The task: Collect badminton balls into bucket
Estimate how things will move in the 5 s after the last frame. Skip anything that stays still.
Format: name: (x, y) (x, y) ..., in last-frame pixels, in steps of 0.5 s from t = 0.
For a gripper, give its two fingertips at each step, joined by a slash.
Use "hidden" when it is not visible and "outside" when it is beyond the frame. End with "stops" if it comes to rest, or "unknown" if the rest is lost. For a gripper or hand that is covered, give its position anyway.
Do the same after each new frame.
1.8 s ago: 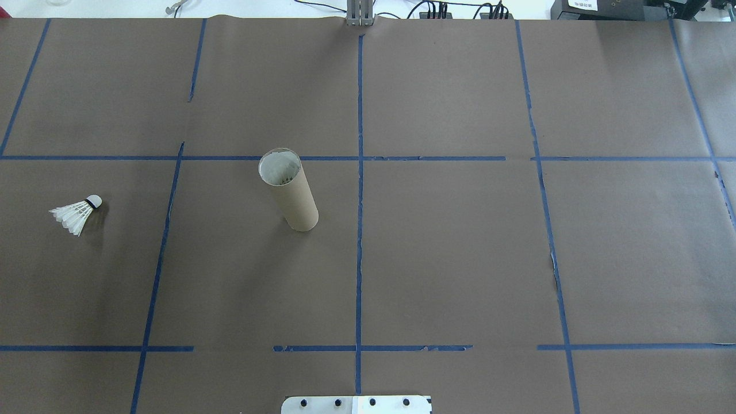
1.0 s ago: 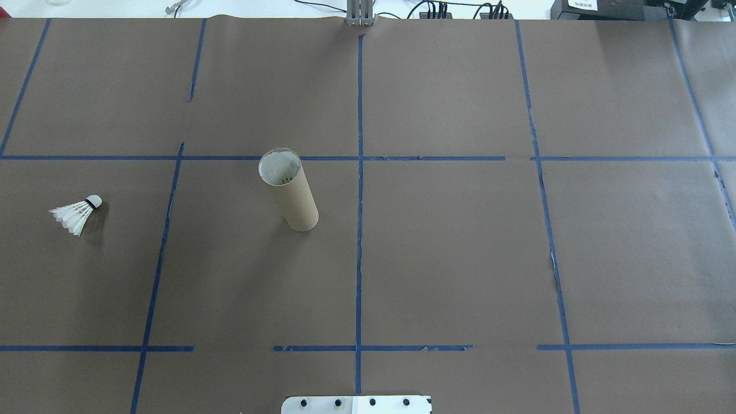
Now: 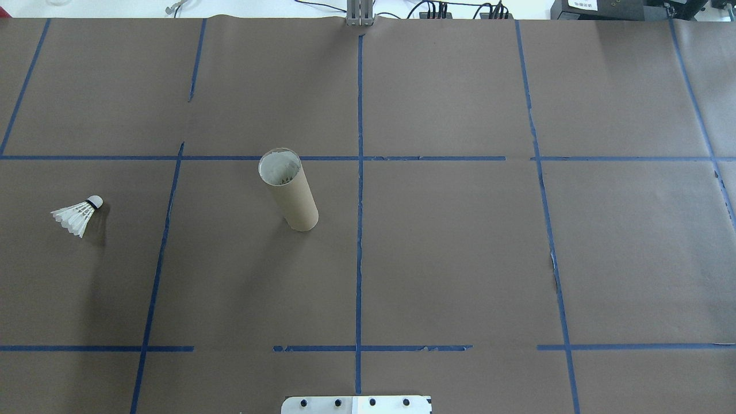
white feather shuttlecock: (77, 215) (77, 215) (77, 215) (77, 215) (79, 215) (77, 212) (63, 187) (54, 131) (68, 87) (142, 134) (208, 153)
black robot gripper: outside (45, 191)/(20, 219) (66, 195)/(43, 225) (85, 196)/(61, 226) (93, 198)/(73, 215) (90, 201)/(81, 207) (77, 175)/(71, 181) (74, 117)/(68, 124) (94, 70)/(88, 79) (167, 121)/(162, 128) (223, 143)/(217, 150)

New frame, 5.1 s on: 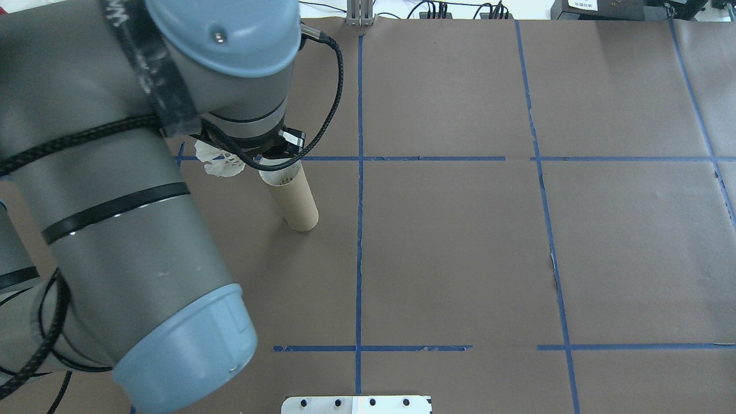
white feather shuttlecock: (223, 155) (267, 164) hidden hidden (278, 167) stops
black robot gripper: (236, 145)/(230, 152) (272, 151)/(266, 158) (277, 156)/(271, 163) (279, 161)/(273, 168) (284, 160)/(267, 173) (277, 140)/(256, 156) (177, 65)/(157, 81) (73, 21)/(56, 37) outside outside outside

